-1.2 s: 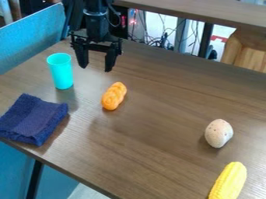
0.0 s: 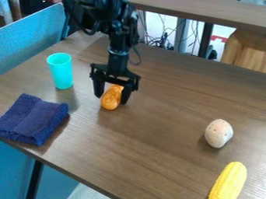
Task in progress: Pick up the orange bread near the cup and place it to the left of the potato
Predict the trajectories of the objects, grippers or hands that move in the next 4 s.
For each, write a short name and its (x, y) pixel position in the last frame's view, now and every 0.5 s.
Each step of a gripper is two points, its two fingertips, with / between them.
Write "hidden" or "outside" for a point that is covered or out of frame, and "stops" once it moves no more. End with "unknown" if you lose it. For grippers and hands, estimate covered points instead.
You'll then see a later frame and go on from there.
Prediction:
orange braided bread: (114, 96) (113, 96) (131, 95) (152, 97) (172, 107) (170, 114) (174, 118) (177, 119) (177, 119)
black robot gripper: (98, 97)/(123, 104) (102, 95)/(123, 102) (121, 93)/(142, 101) (143, 94)/(164, 104) (163, 104)/(184, 116) (161, 111)/(182, 122) (164, 115)/(186, 127) (162, 109)/(186, 120) (157, 102)/(182, 111)

